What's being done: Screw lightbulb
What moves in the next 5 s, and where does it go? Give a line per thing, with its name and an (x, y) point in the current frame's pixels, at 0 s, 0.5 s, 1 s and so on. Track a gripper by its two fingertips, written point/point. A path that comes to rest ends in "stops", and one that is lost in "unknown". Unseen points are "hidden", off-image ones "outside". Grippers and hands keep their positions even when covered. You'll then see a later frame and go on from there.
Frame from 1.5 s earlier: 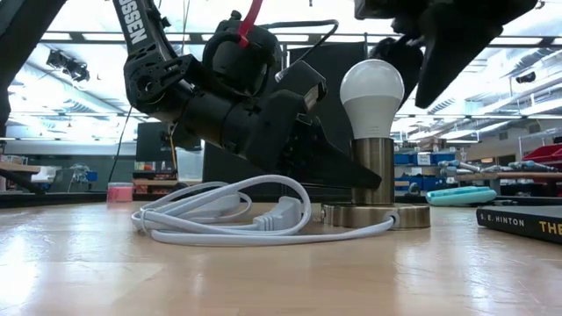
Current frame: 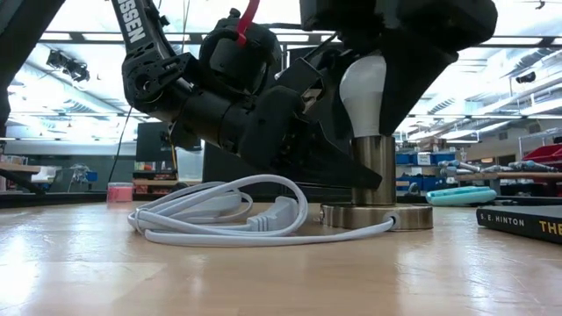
white light bulb: (372, 95) (371, 97) (369, 99) (365, 109) (362, 112) (362, 112) (363, 111) (367, 107) (368, 106) (371, 101) (371, 83)
coiled white power cord: (233, 214) (236, 214) (239, 214) (249, 214) (253, 213) (253, 213) (252, 213) (248, 214) (245, 214) (237, 214) (209, 216)
robot's left gripper: (375, 196)/(378, 195) (375, 196)/(378, 195) (373, 195)/(378, 195) (362, 191)/(374, 189) (359, 190)/(372, 189) (359, 192)/(372, 191) (361, 193)/(373, 192) (368, 193)/(377, 193) (367, 195)/(376, 194) (371, 195)/(378, 195) (379, 196)/(374, 196)
robot's right gripper: (385, 137)/(341, 140) (378, 140)/(342, 141) (371, 140)/(349, 144) (348, 145)/(355, 150) (343, 143)/(350, 148) (335, 76)/(340, 95) (397, 97)/(393, 104) (380, 129)/(374, 141) (422, 102)/(401, 130) (416, 113)/(404, 127) (420, 102)/(395, 122)

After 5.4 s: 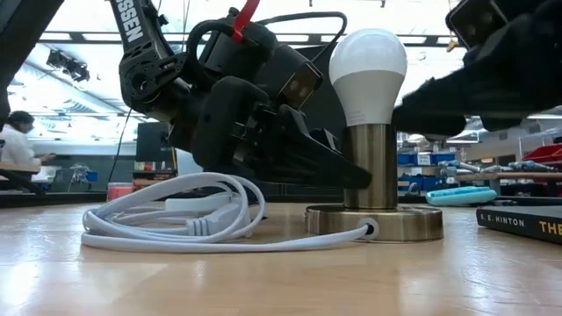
white light bulb: (368, 75) (368, 71) (367, 71) (365, 71) (369, 84) (365, 100) (363, 104) stops
coiled white power cord: (193, 218) (188, 218) (188, 218) (194, 217) (213, 216) (236, 215) stops
robot's left gripper: (379, 195)/(369, 194) (379, 194)/(367, 193) (378, 195)/(367, 193) (379, 193)/(369, 192) (377, 194)/(379, 196) (367, 191)/(377, 192) (359, 192)/(371, 193) stops
robot's right gripper: (401, 110)/(373, 126) (339, 92)/(317, 109) (332, 92)/(315, 106) (330, 101)/(317, 112) (326, 120)/(326, 126) (330, 134)/(338, 136) (323, 139)/(335, 142) (326, 124)/(340, 132) (374, 113)/(379, 126) (400, 93)/(386, 118) (373, 120)/(378, 131)

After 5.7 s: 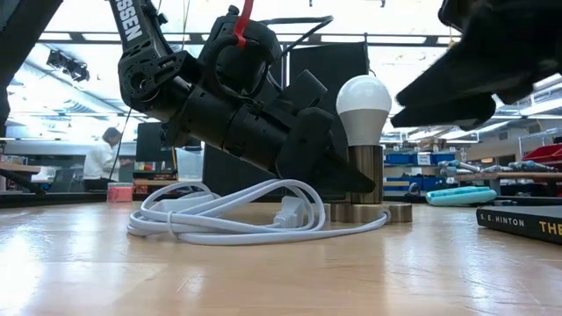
robot's right gripper: (397, 104)/(392, 124) (367, 112)/(377, 129) (376, 111)/(388, 128) (370, 127)/(387, 132) (360, 133)/(380, 133) (398, 146)/(416, 142) (391, 144)/(407, 146) (357, 126)/(376, 137) (329, 136)/(348, 141) (327, 124)/(349, 126) (331, 127)/(344, 128)

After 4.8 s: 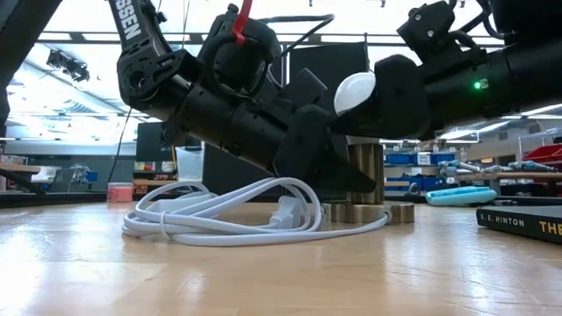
white light bulb: (362, 107) (361, 105) (361, 103) (363, 100) (366, 96) (371, 100) (369, 104) (369, 104) (359, 101) (356, 100) (362, 103)
coiled white power cord: (235, 216) (235, 216) (232, 216) (220, 218) (215, 218) (220, 217) stops
robot's right gripper: (330, 125)/(347, 126) (330, 127)/(343, 128) (334, 134)/(342, 137) (341, 133)/(334, 139) (351, 123)/(331, 137) (351, 123)/(331, 145) (384, 134)/(376, 139) (391, 132)/(394, 143) (345, 124)/(365, 129) (334, 119)/(358, 121) (330, 127)/(360, 126)

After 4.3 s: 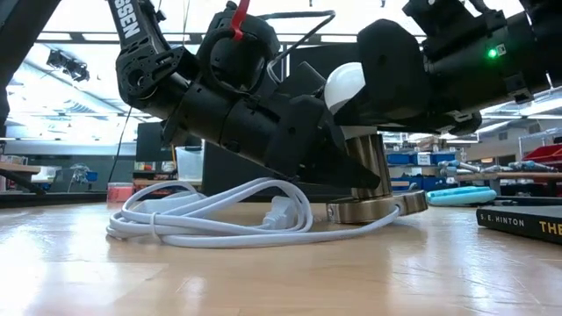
white light bulb: (354, 98) (359, 102) (363, 105) (363, 107) (363, 107) (363, 107) (362, 106) (362, 103) (362, 98) (368, 95) (377, 93)
coiled white power cord: (225, 217) (224, 217) (224, 216) (225, 216) (226, 216) (226, 216) (225, 216) (223, 217) (222, 217) (212, 219) (197, 220)
robot's right gripper: (334, 116)/(359, 122) (333, 125)/(357, 125) (331, 110)/(368, 113) (322, 130)/(355, 133) (323, 121)/(356, 123) (326, 122)/(353, 124) (327, 122)/(353, 122) (324, 126)/(348, 125) (325, 133)/(343, 131) (333, 142)/(346, 143) (351, 131)/(352, 139)

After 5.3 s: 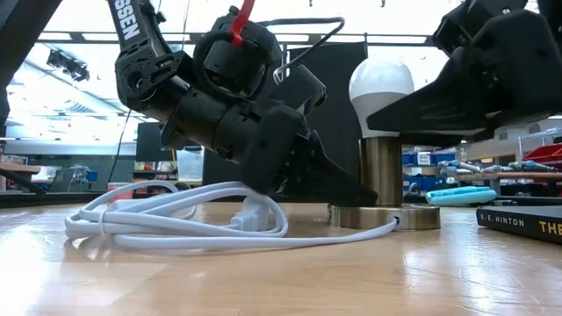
robot's right gripper: (368, 124)/(364, 135) (399, 97)/(394, 115) (404, 53)/(398, 77) (398, 23)/(398, 56) (415, 47)/(411, 77) (404, 82)/(403, 101) (386, 105)/(387, 119) (368, 100)/(372, 120) (374, 130)/(373, 142) (373, 132)/(372, 141) (384, 134)/(374, 141)

